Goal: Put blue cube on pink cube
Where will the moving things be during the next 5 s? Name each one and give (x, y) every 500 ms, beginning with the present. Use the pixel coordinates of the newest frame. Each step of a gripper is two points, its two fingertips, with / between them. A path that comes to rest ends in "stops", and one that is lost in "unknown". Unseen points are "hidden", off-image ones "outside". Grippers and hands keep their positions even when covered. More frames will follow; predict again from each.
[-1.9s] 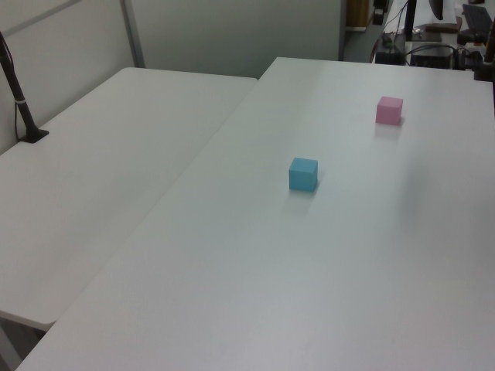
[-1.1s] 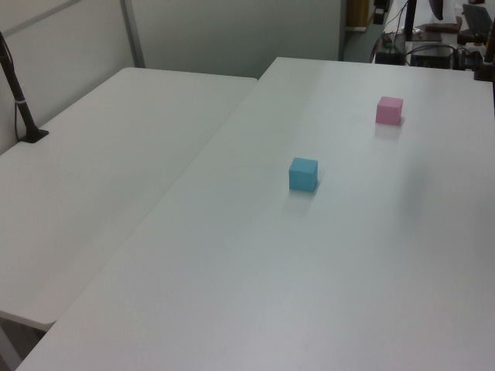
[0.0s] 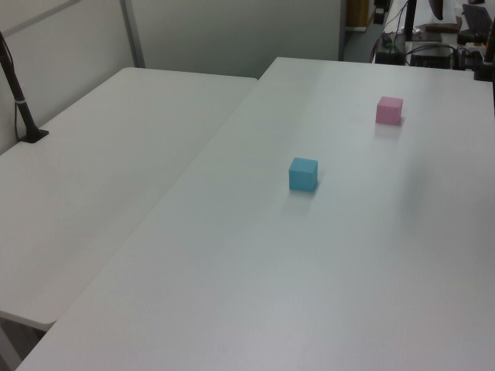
gripper: (384, 12)/(378, 24) (386, 9)/(380, 20) (386, 8)/(381, 20) (388, 12)/(382, 23) (389, 14)/(383, 25) (386, 24)/(381, 34) (372, 44)/(367, 52) (342, 83)/(332, 92) (320, 125)/(309, 138) (317, 147)/(306, 164) (316, 154)/(307, 173)

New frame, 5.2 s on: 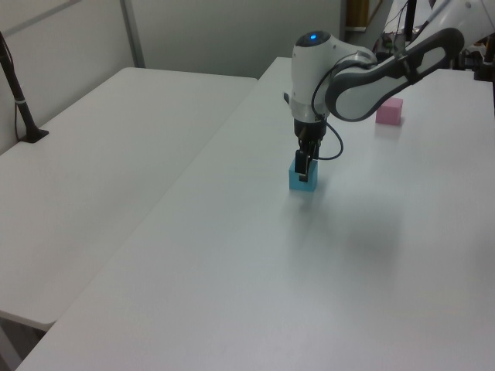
blue cube: (303, 175) (301, 172) (309, 131) (341, 81) (376, 47) (387, 48) (390, 62) (392, 78) (395, 85) (396, 88) (396, 93)
gripper: (314, 160)/(304, 180) (311, 168)/(305, 180) (315, 128)/(307, 138) (356, 74)/(350, 83) (383, 45)/(377, 52) (403, 37)/(398, 44) (395, 61)/(390, 68) (401, 74)/(397, 82) (404, 81)/(400, 89) (405, 83)/(400, 92) (407, 79)/(400, 93)

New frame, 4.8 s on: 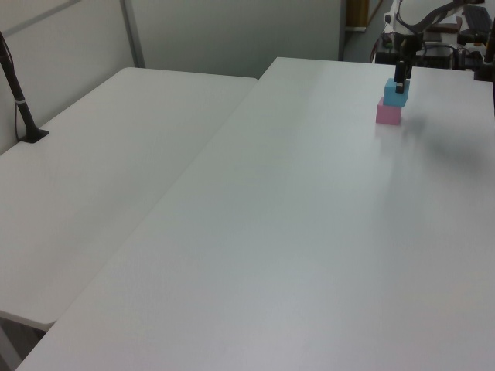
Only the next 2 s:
gripper: (407, 79)/(400, 93) (411, 63)/(401, 75) (415, 14)/(397, 23) (399, 16)/(382, 26) (390, 27)/(379, 40)

